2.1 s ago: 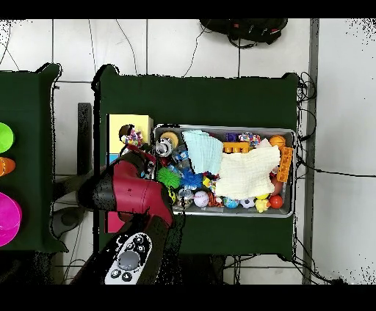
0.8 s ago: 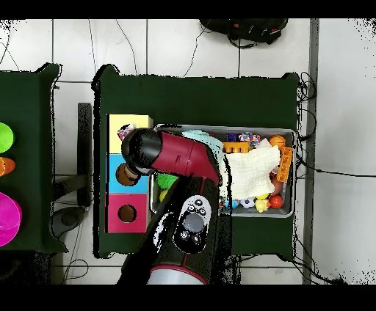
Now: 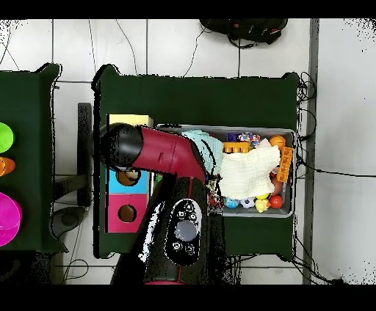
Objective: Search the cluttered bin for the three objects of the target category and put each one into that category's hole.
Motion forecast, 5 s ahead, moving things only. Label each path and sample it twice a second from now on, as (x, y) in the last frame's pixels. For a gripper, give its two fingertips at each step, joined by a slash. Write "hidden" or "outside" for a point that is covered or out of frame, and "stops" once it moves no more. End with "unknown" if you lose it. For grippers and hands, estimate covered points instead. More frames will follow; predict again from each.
gripper: (141, 149)/(141, 149) (142, 140)/(142, 140) (137, 136)/(137, 136) (126, 138)/(126, 138) (128, 138)/(128, 138) (127, 139)/(127, 139) (119, 149)/(119, 149) (117, 146)/(117, 146) (121, 144)/(121, 144) (127, 145)/(127, 145) (131, 145)/(131, 145)

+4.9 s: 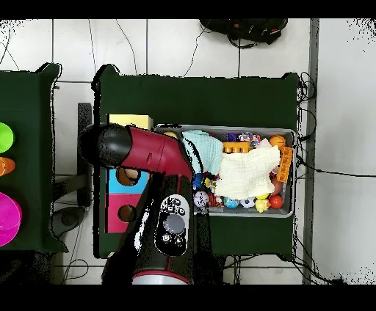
gripper: (129, 145)/(129, 145) (131, 145)/(131, 145) (130, 145)/(130, 145) (127, 143)/(127, 143) (117, 143)/(117, 143) (115, 140)/(115, 140) (114, 141)/(114, 141) (109, 142)/(109, 142) (114, 136)/(114, 136) (121, 130)/(121, 130) (123, 129)/(123, 129)

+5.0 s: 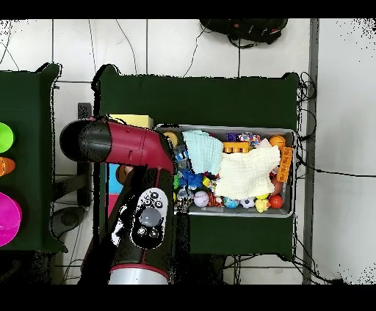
gripper: (122, 129)/(122, 129) (135, 126)/(135, 126) (168, 106)/(168, 106) (175, 118)/(175, 118) (165, 121)/(165, 121) (150, 145)/(150, 145) (142, 141)/(142, 141) (131, 126)/(131, 126) (113, 124)/(113, 124) (119, 135)/(119, 135) (123, 142)/(123, 142)

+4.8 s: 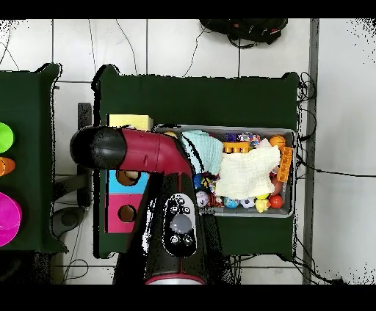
gripper: (123, 139)/(123, 139) (118, 142)/(118, 142) (113, 137)/(113, 137) (115, 136)/(115, 136) (115, 136)/(115, 136) (117, 136)/(117, 136) (122, 134)/(122, 134) (136, 131)/(136, 131) (136, 130)/(136, 130) (134, 131)/(134, 131) (131, 139)/(131, 139)

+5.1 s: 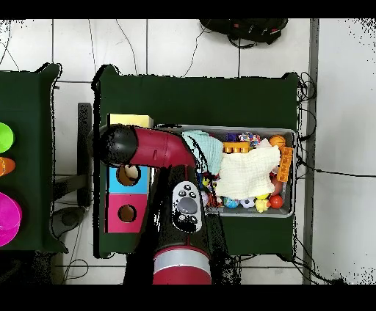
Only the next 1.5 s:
gripper: (132, 134)/(132, 134) (130, 150)/(130, 150) (132, 148)/(132, 148) (135, 147)/(135, 147)

